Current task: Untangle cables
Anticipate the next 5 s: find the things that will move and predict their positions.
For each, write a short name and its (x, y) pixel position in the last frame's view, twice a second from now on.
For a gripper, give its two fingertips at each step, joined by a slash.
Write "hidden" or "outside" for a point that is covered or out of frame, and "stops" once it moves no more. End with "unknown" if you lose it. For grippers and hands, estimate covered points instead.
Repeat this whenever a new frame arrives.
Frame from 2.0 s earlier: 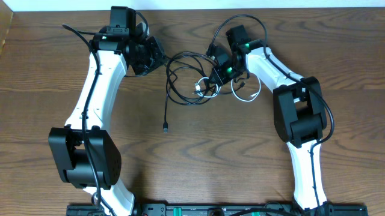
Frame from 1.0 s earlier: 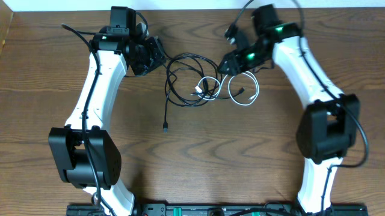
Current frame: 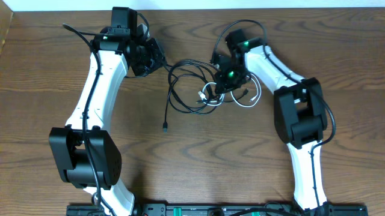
black cable bundle: (192, 88) (210, 77) (217, 74) (220, 75) (220, 72) (219, 71) (225, 79) (223, 79) (221, 79) (220, 79) (217, 80)
white cable: (230, 92) (238, 79) (239, 79) (243, 72) (241, 72) (235, 85) (243, 98) (244, 98) (245, 98) (244, 97) (242, 95)
robot's left gripper: (165, 62)/(166, 62) (163, 63)/(164, 62) (208, 61)/(220, 60) (214, 73)/(226, 72) (222, 65)/(235, 63) (204, 75)/(209, 75) (211, 79)/(223, 80) (226, 100)/(236, 107) (224, 105)/(233, 110) (217, 92)/(229, 102) (216, 96)/(225, 103)
robot's right gripper: (218, 92)/(218, 92) (232, 52)/(232, 52) (232, 52)/(232, 52) (236, 43)/(236, 43) (233, 34)/(233, 34) (278, 9)/(278, 9) (273, 22)/(282, 23) (278, 24)/(290, 26) (278, 25)/(290, 27) (275, 25)/(289, 27) (270, 26)/(285, 28)

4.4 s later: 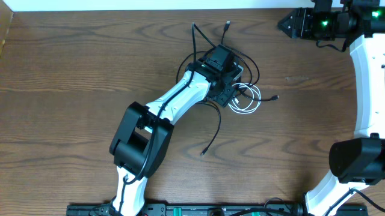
black cable bundle: (221, 79) (218, 80) (215, 81) (206, 84) (201, 82) (202, 82) (204, 80) (202, 80) stops
white cable: (244, 98) (243, 95) (241, 93) (234, 81) (232, 83) (233, 84) (230, 74) (246, 84) (253, 92) (249, 95) (248, 95)
robot's left gripper: (219, 90)/(231, 100) (216, 96)/(225, 103) (221, 99)/(221, 100) (209, 55)/(210, 55) (196, 50)/(197, 50) (196, 51)/(197, 50) (185, 51)/(186, 50) (161, 56)/(162, 56) (144, 58)/(145, 58) (133, 70)/(158, 60) (131, 71)/(159, 60)
robot's right gripper: (277, 25)/(290, 27) (270, 26)/(285, 28) (259, 31)/(275, 31) (239, 42)/(255, 39) (222, 76)/(237, 65) (220, 90)/(221, 89) (234, 48)/(234, 48) (341, 19)/(341, 19) (369, 38)/(369, 38) (261, 56)/(273, 56) (232, 74)/(243, 77)

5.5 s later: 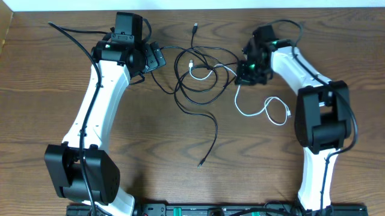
black cable bundle: (200, 80) (201, 80) (201, 80) (201, 80) (201, 80) (204, 86) stops
white cable: (248, 97) (250, 84) (250, 79) (249, 79) (262, 58) (311, 51) (338, 28) (373, 46) (380, 51) stops
robot's right gripper: (237, 82)/(237, 82) (328, 18)/(328, 18) (291, 38)/(309, 39) (245, 82)/(252, 80) (266, 44)/(266, 44) (354, 5)/(354, 5) outside outside outside (325, 19)/(349, 29) (234, 59)/(257, 58)

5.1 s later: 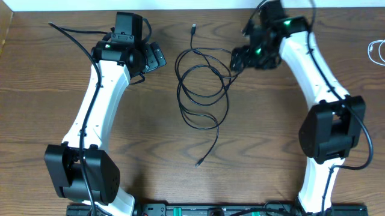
robot's left gripper: (132, 71)/(159, 60) (134, 73)/(161, 62) (135, 74)/(161, 61) (135, 74)/(161, 61) (135, 74)/(161, 61) (135, 74)/(161, 61) (135, 74)/(161, 61) (135, 71)/(161, 58) (140, 73)/(166, 61) (137, 68)/(165, 60) (134, 66)/(164, 58)
robot's right gripper: (231, 69)/(253, 68) (218, 95)/(236, 95) (222, 72)/(242, 76) (221, 72)/(242, 76) (220, 70)/(242, 74) (218, 64)/(240, 67) (218, 64)/(240, 68) (217, 65)/(240, 68) (216, 65)/(239, 66) stops

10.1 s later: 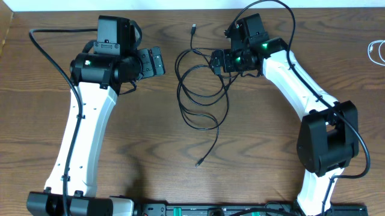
robot's left gripper: (132, 68)/(163, 62) (132, 68)/(163, 62) (147, 76)/(176, 72) (150, 73)/(178, 69) (150, 70)/(178, 66) stops

